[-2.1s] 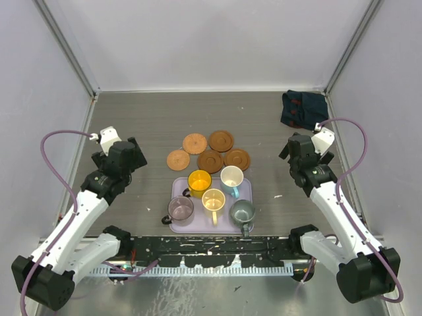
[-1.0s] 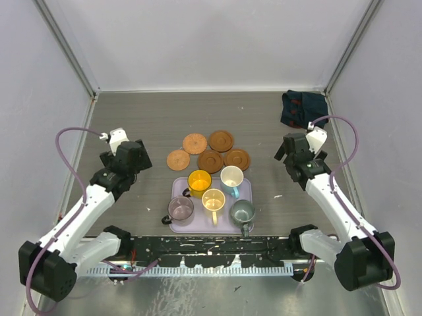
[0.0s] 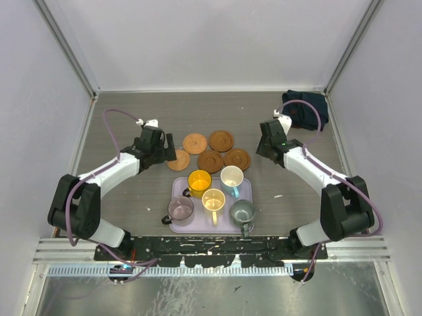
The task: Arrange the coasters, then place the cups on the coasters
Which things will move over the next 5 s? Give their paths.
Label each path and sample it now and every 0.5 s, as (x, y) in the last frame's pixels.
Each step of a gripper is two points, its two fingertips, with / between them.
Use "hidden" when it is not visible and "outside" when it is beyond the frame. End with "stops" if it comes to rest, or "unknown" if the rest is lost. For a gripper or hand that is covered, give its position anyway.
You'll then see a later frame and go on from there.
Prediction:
light woven coaster: (178, 160) (178, 160) (179, 159) (181, 156) (185, 152) (192, 148) (192, 147) (192, 148) (190, 150) (185, 150) (178, 150)
light woven coaster: (194, 144) (194, 144) (195, 142) (196, 139) (198, 135) (201, 129) (201, 129) (201, 129) (201, 129) (200, 128) (196, 126)
dark wooden coaster: (221, 141) (221, 141) (221, 141) (221, 141) (221, 141) (221, 141) (221, 141) (221, 141) (221, 141) (219, 141) (210, 142)
dark wooden coaster: (237, 160) (237, 160) (237, 160) (237, 160) (243, 157) (257, 147) (265, 145) stops
robot's left gripper: (152, 158)/(173, 155) (165, 159)/(172, 158) (176, 161)/(179, 160) (180, 157)/(182, 157) (185, 150)/(187, 150) (192, 149)/(194, 148) (192, 149)/(194, 149) (191, 149)/(193, 149) (188, 151)/(190, 151) (184, 151)/(186, 150) (176, 151)/(178, 150)
robot's right gripper: (261, 150)/(269, 152) (243, 157)/(245, 157) (237, 159)/(239, 160) (238, 161)/(240, 161) (242, 158)/(243, 158) (260, 146)/(262, 146) (266, 144)/(267, 145) (239, 128)/(241, 128) (227, 139)/(229, 139) (224, 142)/(225, 142) (203, 141)/(204, 141)

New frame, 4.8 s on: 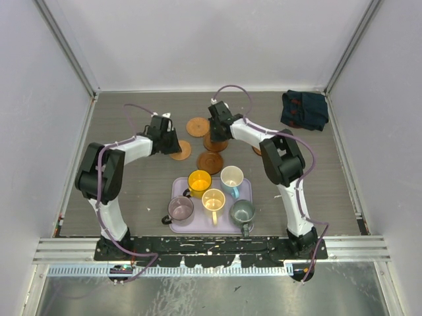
light woven coaster: (180, 150) (175, 150) (175, 151) (178, 152) (181, 153) (183, 152) (184, 151) (185, 150) (182, 144) (176, 140) (175, 138)
light woven coaster: (198, 127) (193, 122) (193, 122) (193, 122) (197, 121) (211, 115) (226, 128) (233, 138) (232, 141) (232, 139) (235, 137)
dark wooden coaster: (216, 142) (198, 143) (198, 142) (200, 141) (202, 140) (204, 140) (205, 139) stops
robot's left gripper: (178, 151)/(180, 150) (173, 151)/(176, 150) (174, 151)/(176, 151) (176, 156)/(178, 155) (182, 154)/(184, 153) (183, 153)/(185, 153) (184, 152)/(186, 151) (184, 151)/(187, 150) (179, 145)/(182, 144) (173, 140)/(176, 139) (175, 139)/(178, 138)
robot's right gripper: (211, 141)/(213, 141) (195, 143)/(196, 142) (195, 110)/(198, 110) (194, 123)/(197, 123) (194, 126)/(197, 125) (215, 118)/(217, 118) (235, 133)/(236, 133) (238, 143)/(239, 143) (235, 146)/(236, 146) (236, 143)/(237, 143) (239, 140)/(241, 140)

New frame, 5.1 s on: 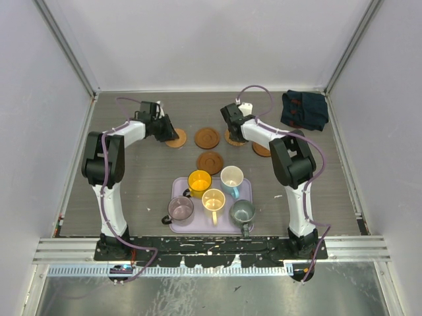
dark wooden coaster: (265, 145) (265, 145) (265, 145) (265, 145) (265, 145) (267, 143) (269, 139) stops
robot's left gripper: (175, 139)/(179, 137) (178, 139)/(183, 136) (176, 131)/(182, 128) (171, 143)/(177, 141) (168, 148)/(175, 146) (167, 150)/(173, 148) (168, 151)/(174, 149) (168, 153)/(174, 151) (179, 153)/(186, 152) (202, 156)/(206, 156) (216, 157)/(217, 157)
robot's right gripper: (240, 140)/(242, 140) (242, 139)/(244, 139) (250, 131)/(253, 131) (267, 151)/(269, 152) (266, 145)/(268, 146) (268, 141)/(270, 142) (269, 134)/(271, 134) (268, 133)/(270, 134) (268, 126)/(272, 127) (271, 121)/(275, 123) (276, 119)/(280, 120)

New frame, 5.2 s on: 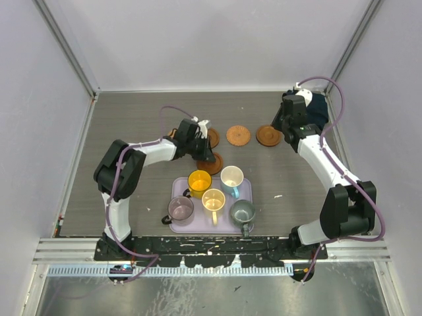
dark wooden coaster: (210, 163) (209, 163) (202, 161) (192, 159) (177, 161) (161, 165) (151, 161) (147, 150) (146, 143) (148, 139) (148, 138)
robot's left gripper: (215, 160)/(215, 160) (209, 162)/(209, 162) (197, 159)/(197, 159) (188, 160)/(188, 160) (173, 160)/(173, 160) (158, 166)/(158, 166) (147, 161)/(148, 160) (146, 147)/(147, 146) (146, 139)/(147, 139) (149, 136)/(150, 135) (149, 135)/(150, 134)

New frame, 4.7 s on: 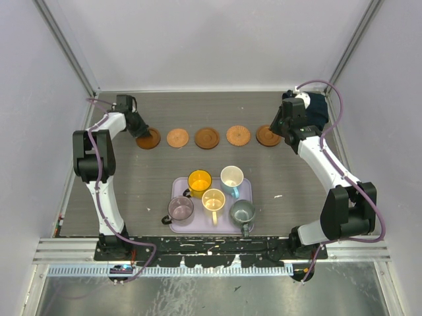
robot's left gripper: (149, 135)/(150, 135) (149, 135)/(150, 134) (149, 135)/(151, 133) (149, 132)/(151, 131) (146, 118)/(148, 116) (147, 120)/(150, 118) (141, 120)/(148, 118) (122, 123)/(137, 118) (119, 129)/(138, 121) (126, 144)/(147, 137) (126, 160)/(148, 153)
robot's right gripper: (272, 125)/(276, 126) (272, 126)/(276, 127) (272, 127)/(276, 128) (272, 128)/(275, 129) (272, 128)/(275, 129) (272, 117)/(286, 122) (279, 106)/(301, 116) (293, 113)/(314, 126) (298, 120)/(319, 134) (290, 136)/(313, 149) (284, 153)/(307, 165)

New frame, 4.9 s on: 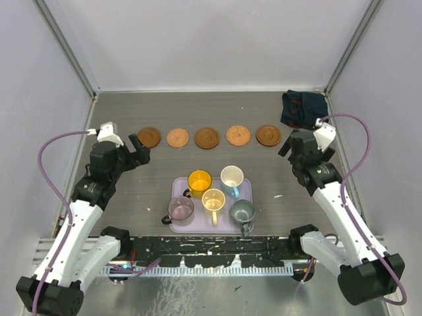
light blue mug with white interior: (231, 180) (231, 180) (231, 180) (231, 180) (231, 180) (231, 180) (231, 180) hidden (237, 172) (247, 150) (268, 130)
robot's left gripper: (126, 156)/(148, 149) (134, 167)/(156, 162) stops
robot's right gripper: (289, 149)/(311, 161) (257, 172)/(278, 176) (231, 183)/(251, 182) (229, 193)/(247, 191) (229, 194)/(244, 192) (230, 193)/(241, 192) (233, 195)/(240, 194) (233, 195)/(237, 195) (236, 193)/(239, 192) (244, 167)/(248, 166) (270, 131)/(273, 132)

